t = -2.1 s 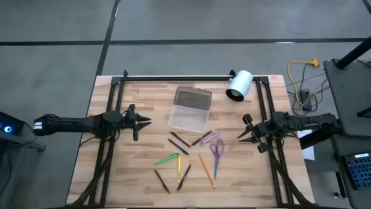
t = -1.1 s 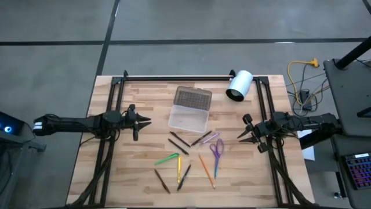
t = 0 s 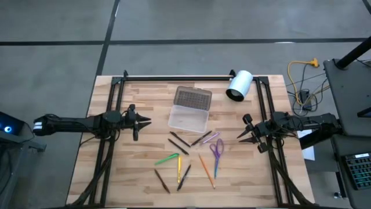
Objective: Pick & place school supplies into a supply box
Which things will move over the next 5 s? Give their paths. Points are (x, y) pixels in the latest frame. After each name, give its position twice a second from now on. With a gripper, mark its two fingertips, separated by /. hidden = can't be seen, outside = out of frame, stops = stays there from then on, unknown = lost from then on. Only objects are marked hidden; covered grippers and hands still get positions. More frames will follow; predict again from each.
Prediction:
robot's right gripper: (239, 142)/(237, 139) (239, 142)/(237, 139) (239, 142)/(237, 139) (239, 142)/(237, 139) (239, 142)/(237, 139) (243, 138)/(242, 134) (268, 124)/(269, 121) (289, 118)/(290, 115) (296, 116)/(296, 112) (284, 95)/(284, 92) (245, 86)/(246, 83)

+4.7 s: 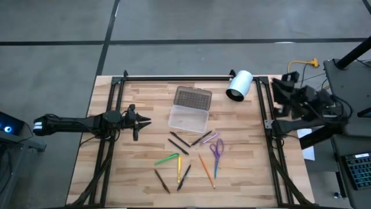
robot's right gripper: (268, 83)/(269, 80) (234, 91)/(235, 88) (217, 105)/(218, 102) (213, 130)/(212, 128) (215, 135)/(214, 132) (212, 137)/(211, 135) (212, 137)/(211, 135) (218, 146)/(217, 144) (219, 148)/(217, 146) (225, 150)/(223, 148) (222, 153)/(220, 151)

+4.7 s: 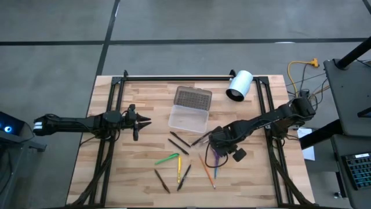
purple and blue scissors: (217, 156) (217, 156) (217, 156) (217, 156) (217, 156) (217, 156) (218, 156) (218, 156) (215, 153) (211, 149) (207, 143)
robot's right gripper: (225, 150)/(223, 149) (223, 153)/(221, 151) (224, 154)/(220, 151) (226, 153)/(223, 151) (224, 153)/(221, 151) (224, 153)/(221, 151) (224, 153)/(222, 152) (223, 152)/(223, 152) (225, 151)/(224, 151) (219, 149)/(219, 149) (213, 142)/(213, 141)

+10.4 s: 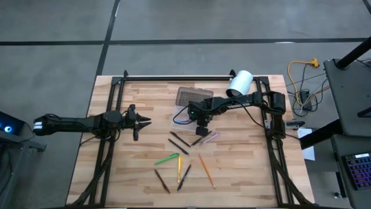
robot's right gripper: (199, 124)/(199, 124) (199, 124)/(199, 124) (199, 125)/(199, 125) (198, 126)/(198, 124) (196, 125)/(196, 123) (200, 137)/(200, 134) (205, 146)/(204, 144) (207, 146)/(207, 143) (207, 144)/(206, 141) stops

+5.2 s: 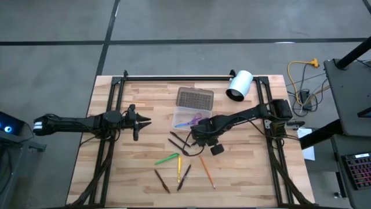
robot's right gripper: (208, 142)/(207, 140) (208, 142)/(207, 140) (208, 142)/(207, 140) (208, 142)/(207, 141) (208, 140)/(208, 140) (205, 140)/(205, 139) (201, 136)/(201, 136) (191, 132)/(190, 132) (190, 122)/(190, 122) (192, 117)/(192, 116) (192, 117)/(192, 115)

